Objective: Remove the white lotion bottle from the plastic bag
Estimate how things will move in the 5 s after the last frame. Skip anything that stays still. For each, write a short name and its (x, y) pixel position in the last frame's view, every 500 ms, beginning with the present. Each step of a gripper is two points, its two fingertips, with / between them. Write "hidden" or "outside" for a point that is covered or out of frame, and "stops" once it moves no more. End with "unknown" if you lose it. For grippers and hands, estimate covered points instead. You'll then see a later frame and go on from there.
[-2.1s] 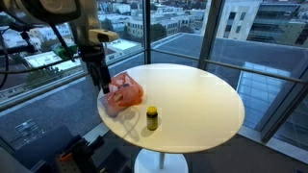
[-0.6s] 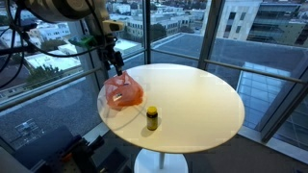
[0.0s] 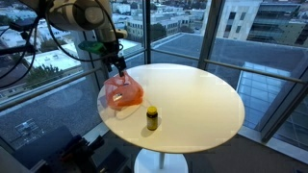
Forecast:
gripper: (122, 77)/(111, 72) (122, 79)/(111, 74) (121, 80)/(110, 75) (123, 83)/(113, 78) (122, 91)/(112, 85) (124, 96)/(113, 89) (125, 95)/(114, 90) (124, 94)/(114, 90) (123, 97)/(114, 92) (123, 99)/(114, 94) (122, 99)/(117, 96)

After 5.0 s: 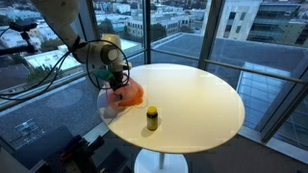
white lotion bottle: (122, 96) (121, 95) (121, 94) (116, 87) (118, 81) (122, 74) (132, 77) (142, 83) (147, 96) (149, 109) (150, 113)
gripper: (122, 99)/(117, 96) (123, 97)/(118, 94) (123, 93)/(118, 91) (119, 89)/(114, 87) (118, 83)/(113, 81) (124, 75)/(119, 73) (136, 75)/(131, 73) (145, 84)/(140, 81) (150, 97)/(145, 93) (151, 109)/(146, 104) (150, 114)/(146, 109)

